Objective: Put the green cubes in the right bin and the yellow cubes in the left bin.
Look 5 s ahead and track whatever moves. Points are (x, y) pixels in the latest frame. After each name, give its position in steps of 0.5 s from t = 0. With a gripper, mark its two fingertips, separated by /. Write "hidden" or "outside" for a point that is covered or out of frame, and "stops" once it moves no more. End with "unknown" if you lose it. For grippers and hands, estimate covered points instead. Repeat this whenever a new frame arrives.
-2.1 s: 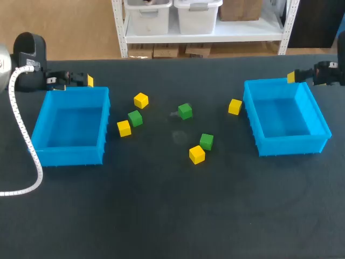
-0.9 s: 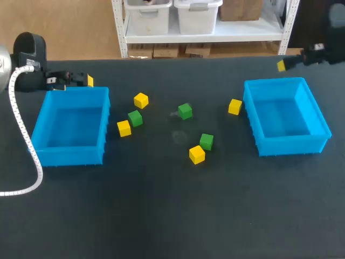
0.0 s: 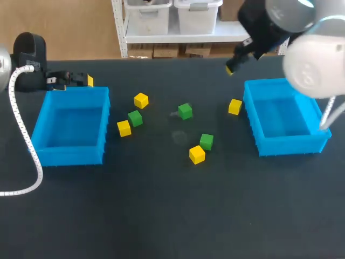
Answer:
green cube: (185, 111) (185, 111) (185, 111) (185, 111) (185, 111) (185, 111) (187, 109) (196, 97) (222, 77) (260, 79) (281, 96)
robot's right gripper: (230, 72)/(255, 57) (203, 86)/(227, 71) (185, 100)/(209, 86) (179, 106)/(204, 96) (178, 113)/(203, 103) (179, 116)/(201, 107) (183, 115)/(192, 111) (189, 99)/(198, 94) (216, 76)/(226, 72) (258, 84)/(269, 81) (278, 100)/(290, 98)

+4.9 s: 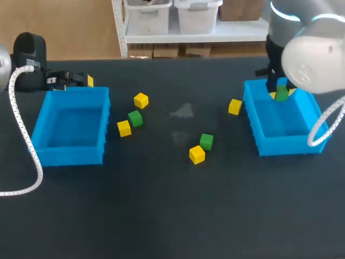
green cube: (281, 93) (279, 107) hidden hidden hidden hidden hidden hidden hidden hidden (278, 113)
green cube: (206, 142) (206, 142) (206, 142) (206, 142) (206, 142) (206, 142) (206, 142) (207, 142) (210, 134) (228, 116) (256, 90)
robot's right gripper: (276, 97)/(288, 95) (270, 100)/(293, 96) (242, 94)/(273, 83) (211, 110)/(239, 96) (213, 128)/(233, 107) (208, 145)/(221, 121) (206, 145)/(219, 123) (205, 148)/(217, 127) (209, 143)/(214, 136) (219, 109)/(227, 102) (250, 95)/(259, 90)

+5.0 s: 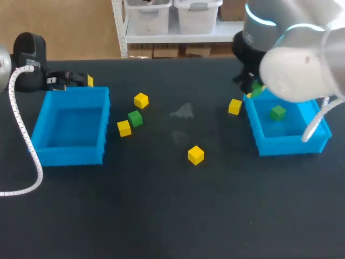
green cube: (256, 90) (287, 98) (291, 125) (291, 125) (291, 125) (291, 125) (291, 125) (291, 125) (291, 125) hidden hidden
robot's right gripper: (250, 95)/(259, 90) (280, 103)/(291, 99) (263, 103)/(286, 94) (227, 98)/(251, 81) (190, 101)/(211, 83) (168, 106)/(184, 85) (157, 113)/(166, 88) (157, 117)/(157, 91) (145, 122)/(141, 96) (141, 128)/(137, 104) (141, 131)/(137, 108)

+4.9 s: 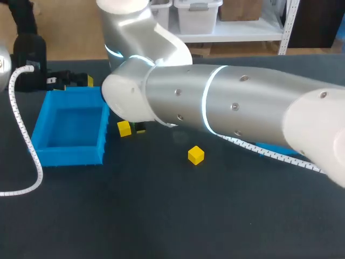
green cube: (135, 119) hidden hidden hidden (208, 71) (241, 79) (273, 86) (266, 101) (260, 106) stops
robot's left gripper: (64, 87)/(90, 84) (64, 87)/(90, 84) (64, 87)/(90, 84) (64, 87)/(90, 84) (64, 87)/(90, 84) (64, 87)/(90, 84) (64, 87)/(90, 84) (64, 87)/(90, 84) (64, 87)/(90, 84) (64, 87)/(90, 84) (84, 68)/(107, 76)
robot's right gripper: (141, 131)/(137, 108) (138, 127)/(137, 117) (142, 111)/(142, 102) (162, 88)/(165, 80) (207, 78)/(213, 70) (255, 82)/(263, 76) (276, 93)/(285, 87) (267, 99)/(289, 86) (266, 99)/(291, 85) stops

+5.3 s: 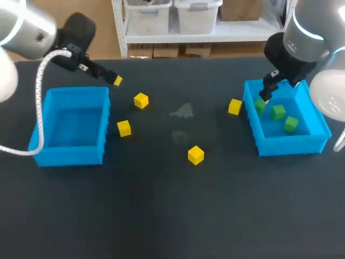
yellow cube: (141, 100) (141, 100) (141, 100) (141, 100) (141, 100) (141, 99) (135, 90) (109, 71) (78, 82) (75, 102) (79, 125)
robot's left gripper: (97, 69)/(118, 82) (116, 75)/(135, 93) (125, 85)/(143, 101) (130, 92)/(147, 108) (133, 96)/(149, 111) (137, 100)/(143, 105) (133, 86)/(139, 91) (98, 65)/(106, 69) (72, 82)/(80, 86) (70, 100)/(78, 104) (69, 86)/(91, 96)

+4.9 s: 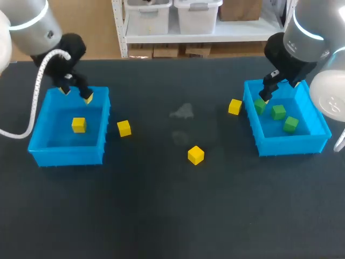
yellow cube: (196, 155) (196, 155) (196, 155) (196, 155) (196, 155) (196, 155) (196, 155) (196, 155) (196, 155) (195, 154) (178, 122)
robot's left gripper: (67, 92)/(86, 101) (94, 68)/(113, 84) (135, 77)/(145, 96) (157, 99)/(161, 121) (178, 122)/(181, 146) (193, 140)/(196, 164) (194, 147)/(197, 172) (191, 142)/(195, 166) (194, 143)/(198, 166) (196, 150)/(198, 161) (179, 119)/(183, 128)

